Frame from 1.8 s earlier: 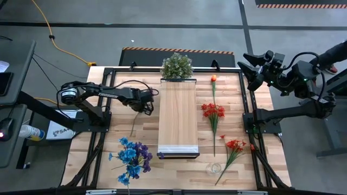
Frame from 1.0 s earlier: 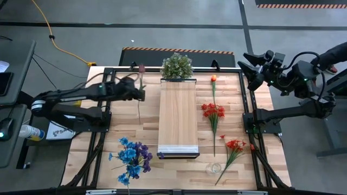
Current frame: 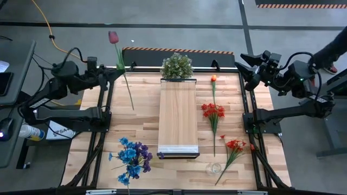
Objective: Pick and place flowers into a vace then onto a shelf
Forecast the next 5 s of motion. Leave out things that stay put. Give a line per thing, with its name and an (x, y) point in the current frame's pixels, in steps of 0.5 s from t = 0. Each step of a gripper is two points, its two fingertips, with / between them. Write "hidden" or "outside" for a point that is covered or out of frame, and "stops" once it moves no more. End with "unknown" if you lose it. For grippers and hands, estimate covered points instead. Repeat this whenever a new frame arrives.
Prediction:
dark pink tulip: (120, 62) (120, 64) (131, 80) (127, 96) (117, 108) (109, 120) (109, 134) (108, 149) (109, 159) (113, 161) (114, 161)
robot's left gripper: (126, 71)/(126, 71) (125, 74)/(124, 74) (137, 91)/(136, 92) (132, 106)/(131, 107) (122, 118)/(122, 119) (115, 132)/(115, 133) (111, 146)/(111, 148) (114, 156)/(114, 157) (116, 161)/(116, 163) (118, 163)/(119, 164) (120, 161)/(120, 162)

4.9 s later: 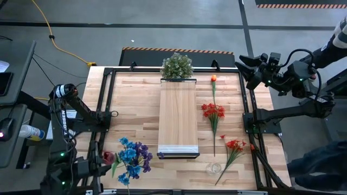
dark pink tulip: (114, 161) (114, 161) (113, 161) (109, 159) (103, 156) (98, 155) (105, 163) (122, 172) (127, 179) (131, 186) (140, 189)
robot's left gripper: (120, 161)/(120, 163) (121, 159)/(121, 161) (119, 159)/(119, 161) (116, 159)/(116, 160) (109, 155)/(109, 157) (109, 161)/(109, 163) (122, 163)/(122, 166) (135, 172)/(136, 174) (137, 176)/(137, 178) (136, 182)/(137, 185) (143, 193)/outside
robot's right gripper: (234, 62)/(238, 56) (234, 62)/(238, 56) (233, 62)/(237, 56) (230, 63)/(234, 57) (229, 66)/(232, 59) (227, 69)/(231, 62) (227, 70)/(230, 63) (226, 70)/(230, 63) (225, 74)/(229, 66) stops

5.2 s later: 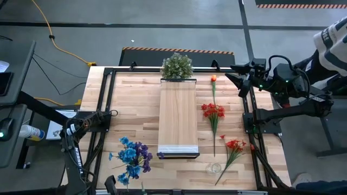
dark pink tulip: (143, 190) (143, 189) (143, 189) (147, 188) (150, 187) (150, 186) (151, 185) (150, 185) (150, 185) (151, 184) (150, 179)
robot's left gripper: (144, 194)/outside (144, 193)/(145, 194) (145, 191)/(145, 192) (147, 189)/(147, 190) (150, 183)/(150, 185) (147, 179)/(147, 181) (148, 176)/(148, 177) (150, 176)/(150, 178) (148, 176)/(149, 177) stops

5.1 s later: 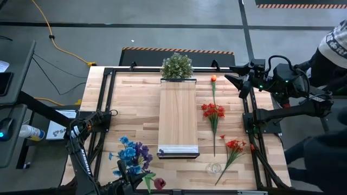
robot's left gripper: (146, 173)/(147, 175) (146, 172)/(146, 174) (145, 172)/(145, 173) (144, 170)/(144, 172) (144, 170)/(145, 173) (143, 169)/(145, 175) (142, 168)/(145, 177) (142, 168)/(145, 177) (143, 168)/(145, 177) (142, 170)/(145, 181) (143, 174)/(145, 186)

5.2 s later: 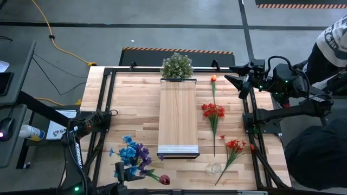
robot's left gripper: (144, 176)/(146, 189) (146, 183)/outside (135, 170)/(134, 187) (130, 152)/(130, 167) (127, 143)/(129, 156) stops
robot's right gripper: (225, 75)/(228, 67) (217, 86)/(219, 78) (212, 108)/(212, 98) (210, 131)/(209, 119) (203, 148)/(201, 136) (189, 167)/(188, 155) (178, 174)/(177, 163) (175, 179)/(172, 168) (169, 178)/(166, 167) (165, 177)/(162, 165) (162, 175)/(159, 163)

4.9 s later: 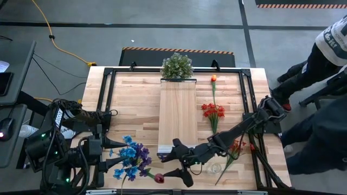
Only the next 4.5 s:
robot's right gripper: (163, 175)/(160, 163) (159, 174)/(157, 162) (163, 180)/(159, 168) (160, 177)/(157, 165) (158, 171)/(156, 160) (159, 173)/(156, 162) (157, 168)/(155, 155) (157, 167)/(155, 154) (162, 156)/(162, 143) (188, 127)/(190, 114)

